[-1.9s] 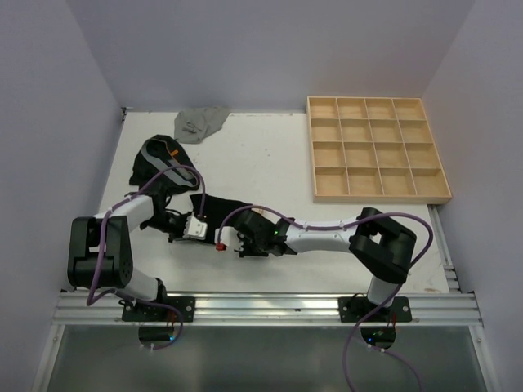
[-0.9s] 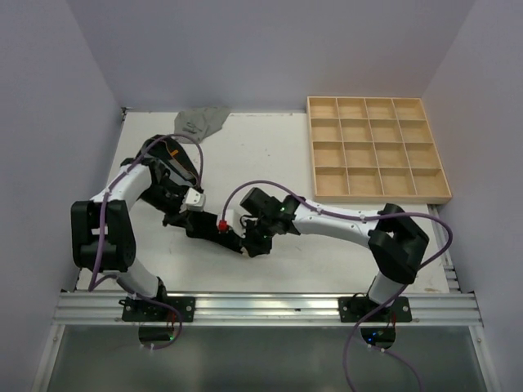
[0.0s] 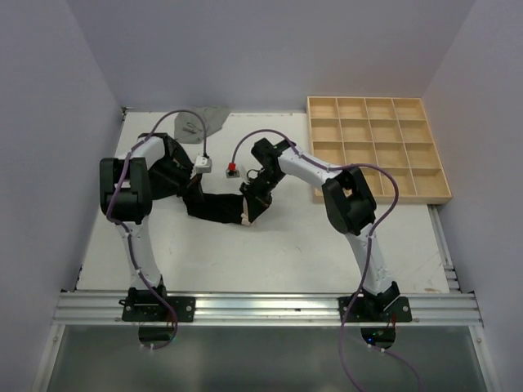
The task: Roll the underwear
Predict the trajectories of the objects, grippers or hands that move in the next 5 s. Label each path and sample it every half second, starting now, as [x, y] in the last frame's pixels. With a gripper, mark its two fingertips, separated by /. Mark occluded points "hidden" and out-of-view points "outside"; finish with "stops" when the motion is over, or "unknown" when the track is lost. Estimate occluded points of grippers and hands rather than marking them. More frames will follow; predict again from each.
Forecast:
black underwear with beige waistband: [219, 207] [218, 202] [216, 213] [207, 216] [206, 216] [209, 217] [212, 220] stops
robot's left gripper: [205, 202]/[205, 202] [204, 192]/[204, 203] [176, 161]/[187, 181] [168, 191]/[184, 204] [173, 205]/[186, 215] [186, 191]/[198, 201] [205, 179]/[218, 194] [156, 136]/[175, 155] [173, 225]/[183, 240] [177, 231]/[187, 243] [182, 234]/[184, 236]
robot's right gripper: [250, 221]/[250, 221] [249, 217]/[249, 217] [245, 239]/[246, 239] [220, 240]/[227, 238] [230, 205]/[232, 205] [236, 222]/[236, 222] [228, 249]/[230, 248] [229, 216]/[237, 212] [220, 238]/[223, 237] [214, 244]/[217, 244] [213, 244]/[215, 244]

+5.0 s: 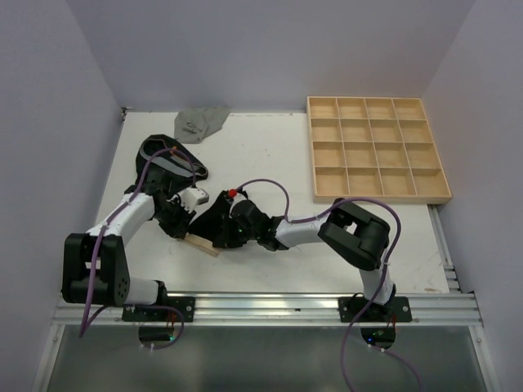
black underwear with beige waistband: [214, 222] [214, 222] [214, 222] [217, 222] [218, 223] [221, 223] [225, 224] [227, 225] stops
robot's left gripper: [182, 234]/[184, 236] [180, 233]/[186, 239] [183, 236]/[183, 236] [186, 228]/[186, 228] [192, 232]/[192, 232] [193, 230]/[193, 230] [204, 235]/[204, 235] [209, 244]/[209, 244] [210, 242]/[210, 242] [215, 243]/[215, 243] [213, 248]/[214, 250]
robot's right gripper: [213, 244]/[215, 244] [213, 240]/[217, 239] [218, 250]/[221, 250] [217, 250]/[220, 250] [218, 250]/[221, 249] [213, 244]/[214, 244] [211, 246]/[213, 246] [219, 244]/[221, 245] [221, 248]/[222, 248] [219, 248]/[220, 248] [228, 247]/[233, 248]

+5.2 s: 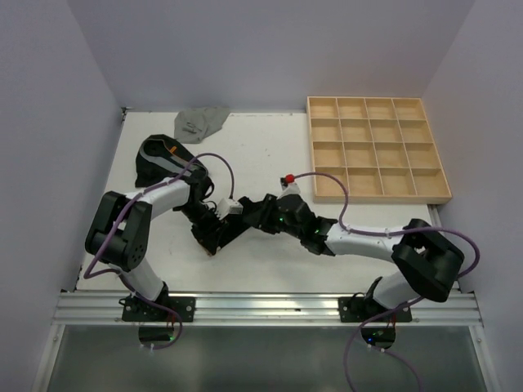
robot's left gripper: [212, 248]/[215, 253] [212, 249]/[215, 255] [212, 249]/[215, 255] [212, 249]/[215, 255] [212, 250]/[215, 255] [212, 250]/[215, 255] [212, 250]/[215, 255] [212, 250]/[215, 256] [212, 250]/[215, 256] [210, 237]/[215, 251] [202, 208]/[210, 222]
robot's right gripper: [244, 219]/[250, 221] [252, 213]/[259, 215] [246, 213]/[254, 216] [245, 214]/[247, 215] [249, 213]/[249, 213] [256, 208]/[257, 208] [260, 209]/[260, 209] [260, 208]/[260, 208] [262, 212]/[262, 212] [259, 209]/[259, 209] [249, 185]/[261, 184]

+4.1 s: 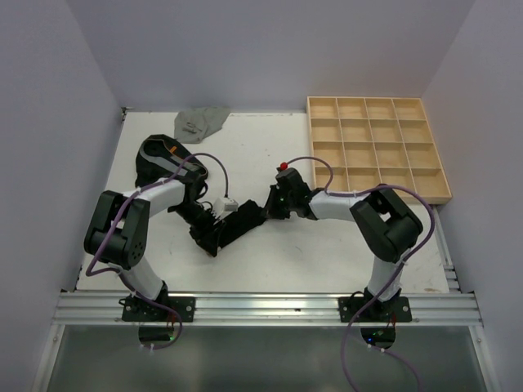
black underwear with beige waistband: [234, 225] [231, 222] [228, 220] [226, 218] [227, 212] [228, 206] [230, 213] [232, 219] stops
robot's left gripper: [212, 250]/[215, 256] [211, 226]/[216, 245] [200, 206]/[207, 216] [194, 193]/[202, 202] [192, 192]/[200, 202] [189, 183]/[198, 193] [185, 182]/[194, 191] [186, 182]/[195, 192] [186, 180]/[195, 190] [186, 179]/[195, 189] [182, 177]/[192, 188]
robot's right gripper: [262, 215]/[262, 215] [257, 202]/[257, 202] [251, 184]/[261, 183] [228, 208]/[237, 207] [230, 198]/[237, 193] [210, 194]/[217, 194] [212, 224]/[217, 227] [217, 205]/[222, 206] [221, 210]/[225, 212] [217, 182]/[221, 184] [222, 194]/[225, 196]

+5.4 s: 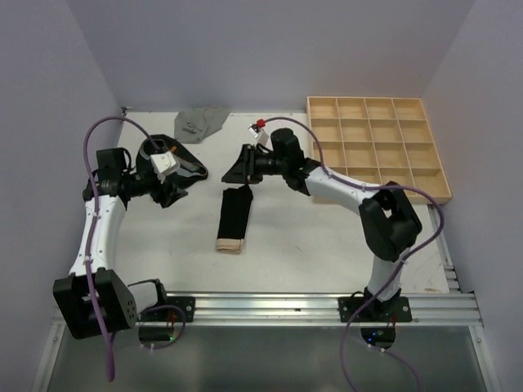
black underwear with beige waistband: [234, 219] [233, 216] [233, 216] [233, 217] [233, 217] [233, 215] [234, 209] [232, 209] [230, 208] [229, 206] [227, 205]
robot's left gripper: [177, 174]/[187, 192] [207, 226]/[205, 246] [210, 233]/[205, 251] [218, 237]/[211, 251] [224, 237]/[220, 244] [220, 239]/[219, 241] [228, 228]/[227, 230] [226, 224]/[226, 225] [227, 224]/[227, 225] [214, 205]/[214, 213] [215, 230]/[213, 245]
robot's right gripper: [222, 181]/[226, 182] [216, 243]/[219, 244] [213, 225]/[218, 226] [220, 232]/[223, 233] [220, 232]/[222, 233] [234, 206]/[246, 206] [255, 217]/[265, 210] [239, 232]/[248, 222] [232, 226]/[236, 221] [232, 222]/[232, 222] [229, 221]/[229, 221]

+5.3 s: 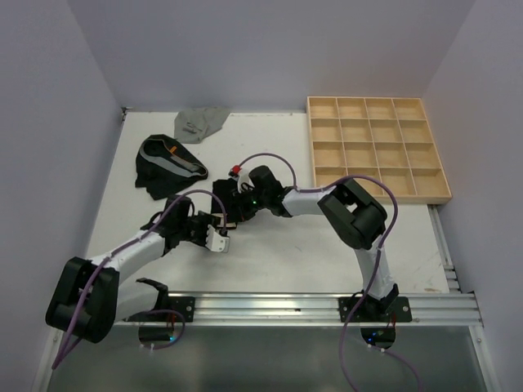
black underwear with beige waistband: [226, 204] [230, 202] [234, 205] [234, 212] [233, 213] [231, 212] [227, 209] stops
robot's left gripper: [219, 220]/[217, 234] [223, 219]/[223, 219] [226, 225]/[226, 225] [231, 232]/[231, 232] [231, 234]/[231, 234] [225, 228]/[225, 229] [195, 200]/[197, 212] [209, 223]/[208, 238] [212, 213]/[210, 227] [216, 214]/[214, 221] [219, 221]/[217, 226]
robot's right gripper: [227, 221]/[227, 221] [229, 218]/[233, 216] [256, 209]/[266, 202] [245, 238]/[252, 226] [235, 235]/[239, 224] [228, 233]/[228, 231] [228, 228]/[229, 227] [222, 219]/[223, 219] [220, 218]/[221, 218] [222, 218]/[222, 218] [251, 206]/[256, 205]

